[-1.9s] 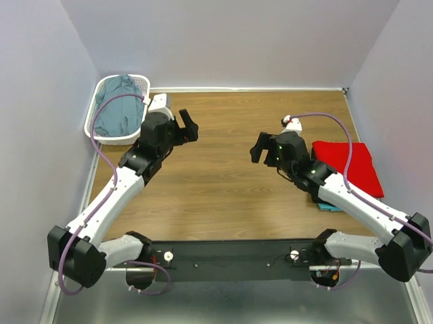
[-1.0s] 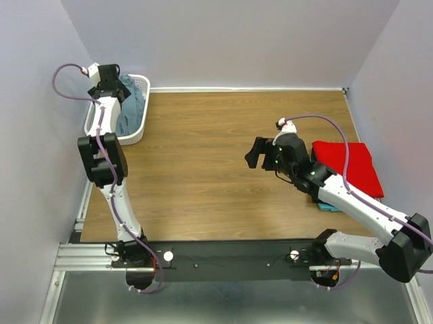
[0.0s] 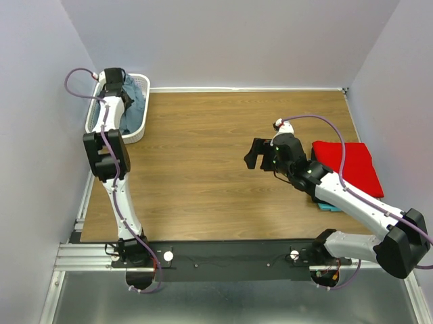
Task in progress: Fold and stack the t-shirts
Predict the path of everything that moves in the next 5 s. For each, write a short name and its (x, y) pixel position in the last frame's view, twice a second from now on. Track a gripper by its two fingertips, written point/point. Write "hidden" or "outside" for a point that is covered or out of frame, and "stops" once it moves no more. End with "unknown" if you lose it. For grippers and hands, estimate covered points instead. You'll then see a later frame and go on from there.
blue-grey t-shirt: (120, 105) (120, 100) (172, 106) (211, 130) (231, 143) (233, 143) (237, 142) (238, 142) (238, 142) (230, 138) (237, 148)
robot's left gripper: (124, 106)/(124, 106) (109, 45)/(109, 45) (171, 33)/(171, 33) (247, 118)/(256, 118) (173, 109)/(181, 105) (174, 139)/(183, 135) (169, 158)/(175, 154) (162, 170)/(168, 164) (163, 167)/(163, 167) (149, 123)/(149, 123) (99, 88)/(99, 88)
robot's right gripper: (246, 157)/(266, 158) (242, 149)/(263, 149) (244, 140)/(265, 140) (243, 156)/(263, 156) (251, 184)/(271, 187) (266, 179)/(266, 179) (292, 163)/(292, 163) (290, 165)/(290, 165) (289, 165)/(289, 165) (292, 134)/(292, 134) (362, 91)/(362, 91)

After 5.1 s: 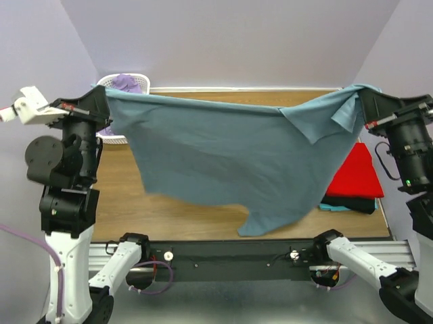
blue-grey t-shirt: (238, 150) (227, 137) (229, 72) (232, 94) (235, 131) (230, 136) (228, 142) (229, 142) (227, 137) stops
robot's left gripper: (101, 84)/(101, 84) (151, 54)/(151, 54) outside (162, 117)/(162, 117) (158, 148)/(158, 148) (137, 158)/(137, 158) (131, 164)/(131, 164) (145, 143)/(145, 143) (147, 140)/(147, 140) (145, 138)/(145, 138) (145, 136)/(145, 136)
robot's right gripper: (361, 86)/(361, 86) (287, 56)/(287, 56) outside (287, 129)/(287, 129) (281, 169)/(281, 169) (272, 188)/(272, 188) (277, 201)/(277, 201) (271, 188)/(271, 188) (276, 172)/(276, 172) (277, 167)/(277, 167) (278, 166)/(278, 166)

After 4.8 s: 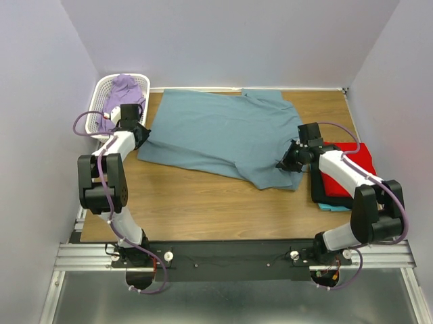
robot's left gripper: (145, 137)/(145, 137) (145, 133)/(145, 133) (147, 133)/(147, 133) (147, 134)/(147, 134) (148, 132)/(148, 132) (147, 132)/(147, 132) (148, 132)/(148, 132) (147, 133)/(153, 125) (149, 145)/(154, 139) (148, 154)/(153, 147) (145, 154)/(150, 147)
robot's right gripper: (278, 166)/(278, 166) (279, 165)/(279, 165) (277, 162)/(277, 162) (276, 155)/(276, 155) (276, 153)/(276, 153) (276, 152)/(276, 152) (278, 151)/(278, 151) (271, 142)/(284, 150) (268, 156)/(280, 161) (258, 164)/(271, 170) (258, 168)/(265, 171)

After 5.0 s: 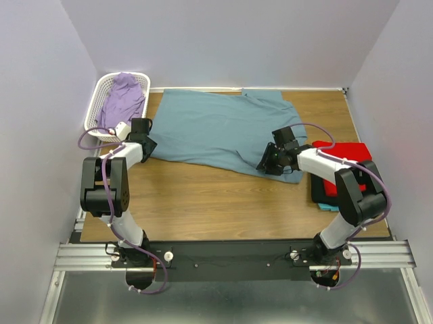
robot's left gripper: (145, 154)/(150, 147) (144, 153)/(149, 147) (150, 151)/(155, 145) (150, 146)/(156, 139) (150, 143)/(156, 137) (151, 138)/(157, 132) stops
robot's right gripper: (258, 168)/(265, 171) (259, 155)/(259, 155) (254, 139)/(254, 139) (246, 121)/(261, 123) (264, 133)/(272, 134) (259, 160)/(266, 161) (263, 142)/(271, 144) (267, 131)/(283, 136) (248, 129)/(262, 132) (244, 129)/(255, 131) (242, 130)/(248, 131)

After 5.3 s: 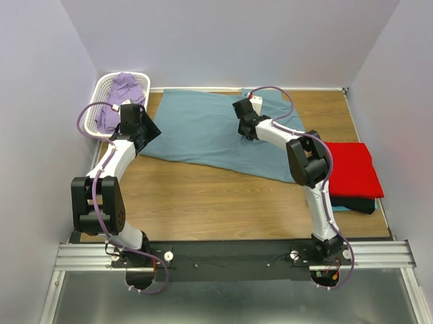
blue-grey t-shirt: (227, 132) (227, 132) (227, 132) (227, 132) (227, 132) (227, 132) (227, 132) (227, 134) (225, 144) (226, 156) (227, 168)
robot's left gripper: (151, 136)/(159, 130) (151, 136)/(159, 131) (151, 136)/(159, 131) (150, 144)/(158, 138) (141, 158)/(148, 150) (145, 155)/(148, 151) (147, 153)/(147, 153) (145, 154)/(145, 154) (136, 174)/(136, 174) (131, 182)/(131, 182) (118, 164)/(126, 153)
robot's right gripper: (245, 130)/(247, 131) (245, 130)/(245, 130) (242, 130)/(242, 130) (235, 129)/(250, 130) (254, 151)/(270, 156) (273, 169)/(288, 177) (284, 175)/(298, 185) (292, 175)/(292, 175) (295, 176)/(295, 176) (301, 191)/(301, 191) (291, 179)/(306, 191)

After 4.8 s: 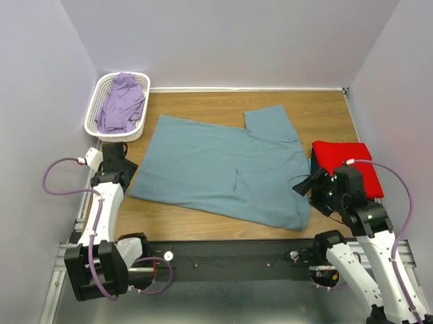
robot's left gripper: (123, 182)/(130, 169) (129, 161)/(138, 151) (141, 169)/(148, 162) (143, 167)/(147, 163) (143, 168)/(147, 165) (145, 167)/(145, 167) (145, 167)/(145, 167) (142, 168)/(145, 165) (143, 172)/(146, 170) (144, 169)/(144, 169) (144, 167)/(144, 167)
robot's right gripper: (295, 187)/(310, 200) (283, 170)/(299, 180) (278, 164)/(295, 172) (278, 168)/(288, 171) (277, 167)/(285, 170) (278, 168)/(284, 170) (281, 169)/(281, 169) (281, 168)/(281, 168) (281, 168)/(281, 168) (280, 166)/(280, 166) (281, 163)/(281, 163)

